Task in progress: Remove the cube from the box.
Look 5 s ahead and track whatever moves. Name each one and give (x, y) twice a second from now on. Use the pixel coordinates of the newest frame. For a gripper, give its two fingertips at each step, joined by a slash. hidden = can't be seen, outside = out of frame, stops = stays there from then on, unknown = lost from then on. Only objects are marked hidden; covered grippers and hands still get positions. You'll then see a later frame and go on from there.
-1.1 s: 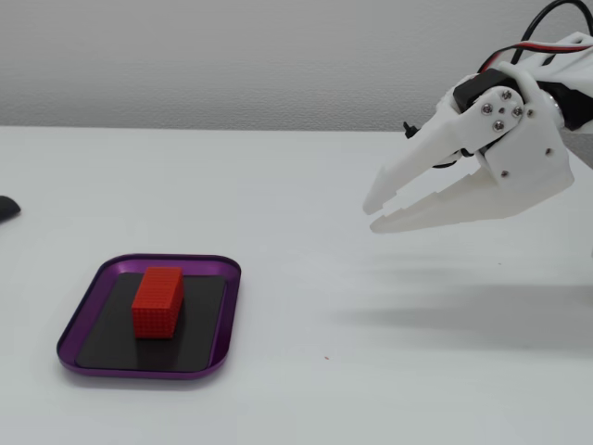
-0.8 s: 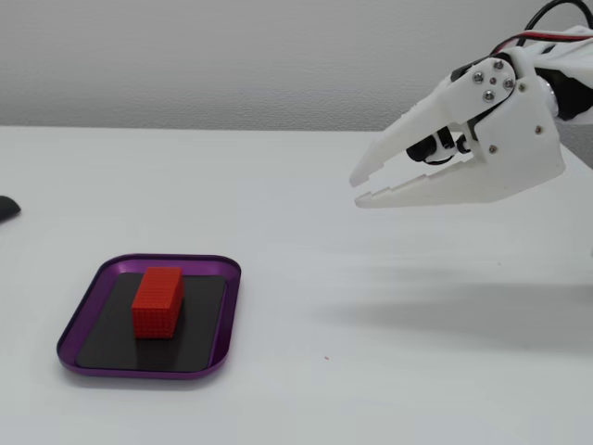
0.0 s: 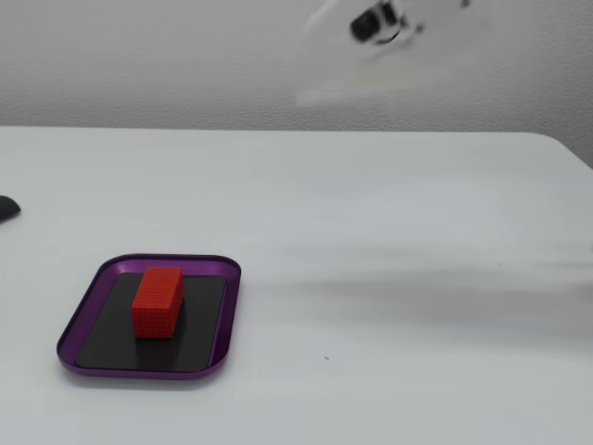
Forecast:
red block: (158, 302) (158, 302) (158, 302) (159, 302) (159, 302) (160, 302) (160, 303) (160, 303) (169, 263) (176, 122) (272, 180)
white robot gripper: (296, 70)/(298, 100) (89, 168)/(196, 220) (122, 299)/(221, 316) (112, 269)/(203, 297) (116, 272)/(192, 296) (125, 284)/(187, 303) (128, 298)/(184, 315) (131, 311)/(181, 326) (139, 271)/(189, 288) (144, 125)/(192, 154) (243, 178)/(287, 208)

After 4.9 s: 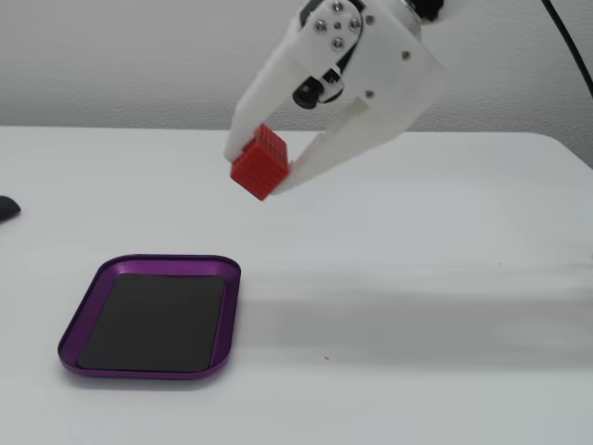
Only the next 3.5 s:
red block: (259, 162) (321, 251) (353, 307) (338, 313) (322, 316) stops
white robot gripper: (230, 159)/(273, 193) (293, 251)/(343, 268) (325, 296)/(377, 307) (307, 270)/(359, 293) (271, 145)/(316, 190) (326, 19)/(358, 88) (338, 153)/(371, 210) (364, 201)/(370, 219)

